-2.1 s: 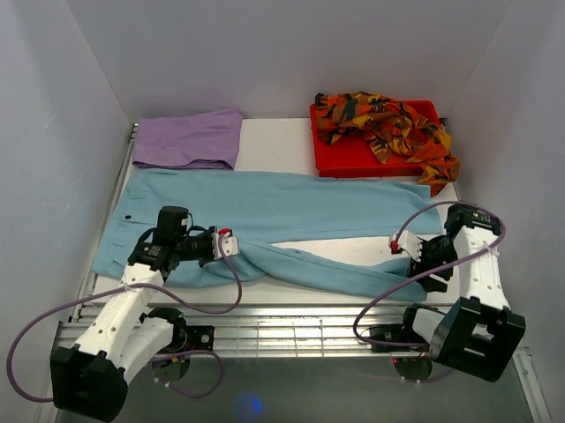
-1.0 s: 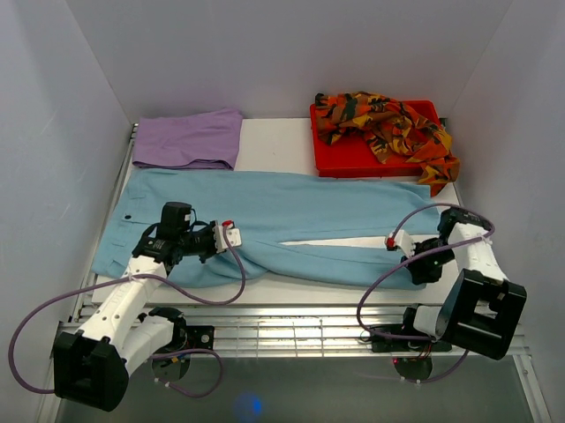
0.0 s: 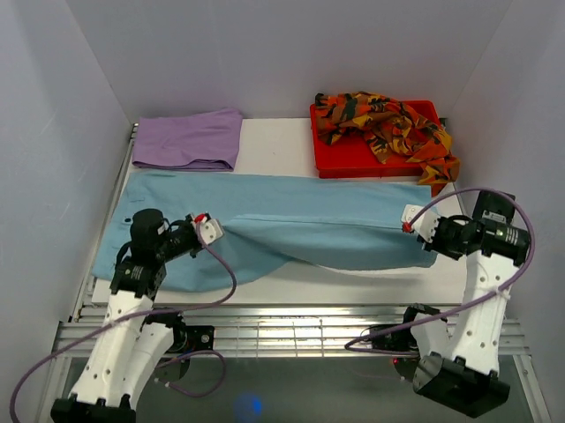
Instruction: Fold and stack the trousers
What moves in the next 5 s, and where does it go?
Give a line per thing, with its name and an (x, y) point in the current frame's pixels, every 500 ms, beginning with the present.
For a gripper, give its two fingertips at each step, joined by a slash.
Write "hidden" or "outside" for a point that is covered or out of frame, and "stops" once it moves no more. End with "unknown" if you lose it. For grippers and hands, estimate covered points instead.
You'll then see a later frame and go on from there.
light blue trousers: (256, 226) (265, 231) (267, 233) (268, 234) (272, 239) (273, 240) (273, 241) (276, 246) (280, 254) stops
robot's left gripper: (221, 226)/(221, 226) (220, 185)/(232, 198) (157, 217)/(177, 225) (138, 265)/(154, 267) (127, 269)/(142, 272) (124, 221)/(139, 225) (155, 215)/(164, 216) (153, 240)/(163, 243) (129, 181)/(145, 188) (130, 177)/(147, 184) (135, 184)/(150, 190)
robot's right gripper: (432, 242)/(433, 240) (420, 245)/(429, 233) (422, 254)/(429, 245) (425, 293)/(428, 288) (447, 273)/(453, 266) (430, 208)/(438, 200) (401, 221)/(407, 216) (416, 232)/(418, 229) (432, 185)/(445, 169) (426, 193)/(435, 181) (424, 207)/(433, 198)

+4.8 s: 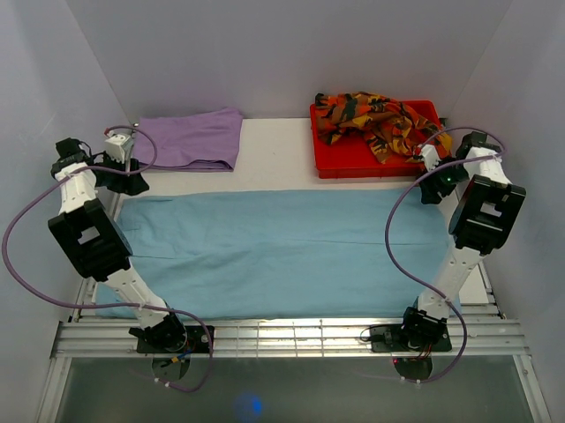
light blue trousers: (281, 256) (281, 256) (281, 256) (281, 256) (282, 255) (282, 250) (282, 246) (283, 252) (281, 259) (283, 261) (276, 267)
robot's left gripper: (133, 181)/(149, 187) (134, 183)/(150, 188) (125, 185)/(140, 188) (116, 184)/(129, 190) (138, 186)/(148, 196) (151, 197)/(152, 199) (143, 165)/(143, 165) (125, 163)/(125, 163) (125, 258)/(125, 258) (120, 258)/(120, 258) (103, 252)/(103, 252)
robot's right gripper: (423, 202)/(431, 192) (427, 198)/(439, 191) (422, 195)/(424, 194) (434, 185)/(434, 185) (431, 195)/(431, 194) (432, 190)/(433, 190) (441, 162)/(441, 162) (450, 176)/(450, 176) (432, 277)/(432, 277) (445, 262)/(445, 261) (437, 281)/(437, 281)

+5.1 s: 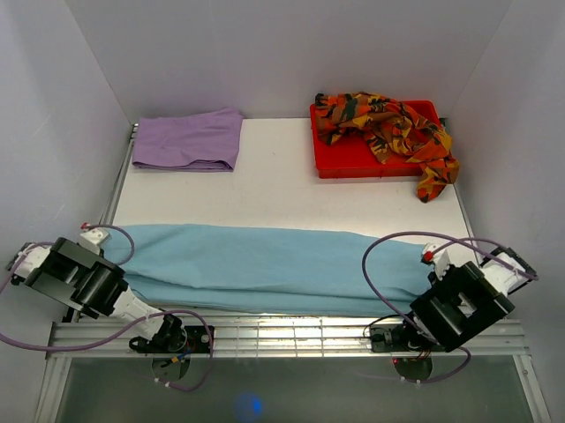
light blue trousers: (274, 269) (279, 257) (285, 241) stops
robot's left gripper: (111, 267)/(111, 267) (130, 262)/(130, 262) (134, 250)/(137, 252) (111, 223)/(134, 240) (150, 214)/(166, 228) (178, 209)/(187, 220) (189, 238)/(196, 250) (136, 242)/(152, 239) (121, 265)/(135, 251) (123, 269)/(135, 251) (117, 256)/(128, 244)
robot's right gripper: (430, 295)/(430, 295) (435, 274)/(436, 274) (447, 256)/(451, 245) (481, 238)/(496, 210) (393, 231)/(404, 207) (323, 226)/(326, 211) (269, 230)/(270, 221) (220, 238)/(221, 228) (187, 244)/(189, 231) (173, 244)/(175, 234) (186, 266)/(186, 264)

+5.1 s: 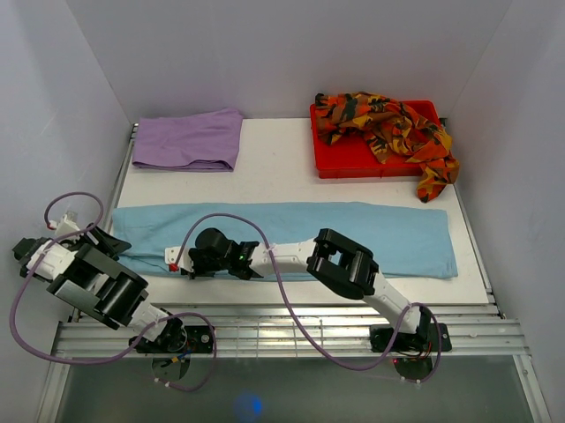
robot's left gripper: (118, 255)/(130, 244) (117, 254)/(127, 242) (127, 256)/(134, 245) (127, 255)/(131, 248) (128, 253)/(130, 250) (129, 251)/(129, 251) (129, 251)/(129, 251) (127, 249)/(127, 249) (122, 239)/(122, 239) (114, 221)/(114, 221) (135, 270)/(135, 270)
robot's right gripper: (188, 268)/(188, 266) (197, 253)/(198, 246) (219, 254)/(221, 241) (225, 259)/(225, 246) (236, 260)/(236, 247) (248, 260)/(247, 247) (250, 264)/(249, 255) (252, 254)/(252, 254) (251, 240)/(251, 240) (253, 230)/(253, 230) (263, 265)/(263, 265)

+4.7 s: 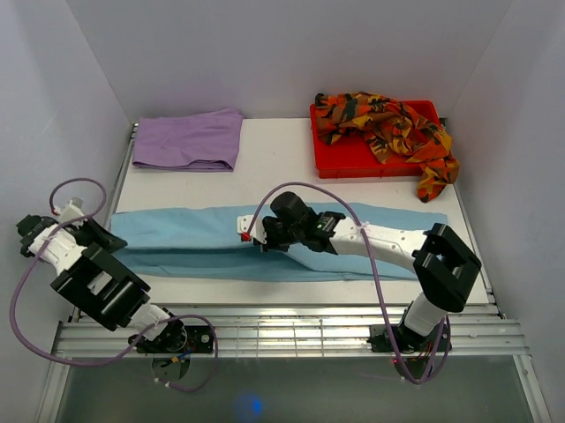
robot's left gripper: (125, 242)/(125, 242) (131, 268)/(131, 268) (116, 256)/(116, 256) (124, 271)/(124, 271) (96, 240)/(117, 232) (165, 232)/(176, 237) (220, 259)/(222, 270) (223, 262)/(225, 271) (222, 265)/(223, 276) (221, 273)/(221, 273) (218, 268)/(218, 268)
robot's right gripper: (260, 242)/(260, 242) (260, 266)/(260, 266) (252, 262)/(252, 262) (253, 269)/(253, 269) (259, 287)/(254, 272) (281, 270)/(280, 258) (298, 277)/(298, 270) (301, 271)/(301, 270) (303, 267)/(303, 267) stops

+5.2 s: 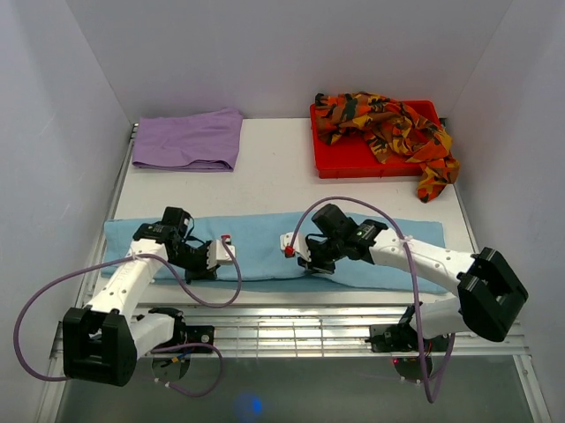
robot's left gripper: (216, 278)/(216, 278) (217, 285)/(217, 288) (217, 213)/(223, 222) (207, 199)/(215, 201) (209, 200)/(217, 200) (215, 207)/(224, 208) (231, 230)/(232, 230) (224, 213)/(224, 213) (221, 226)/(221, 226) (226, 241)/(226, 241) (228, 233)/(228, 233)
robot's right gripper: (306, 272)/(306, 272) (305, 285)/(304, 282) (273, 239)/(274, 224) (254, 220)/(258, 206) (256, 234)/(256, 234) (257, 236)/(257, 236) (258, 232)/(257, 221) (270, 247)/(270, 244) (283, 237)/(286, 224) (247, 224)/(251, 208) (242, 236)/(246, 223)

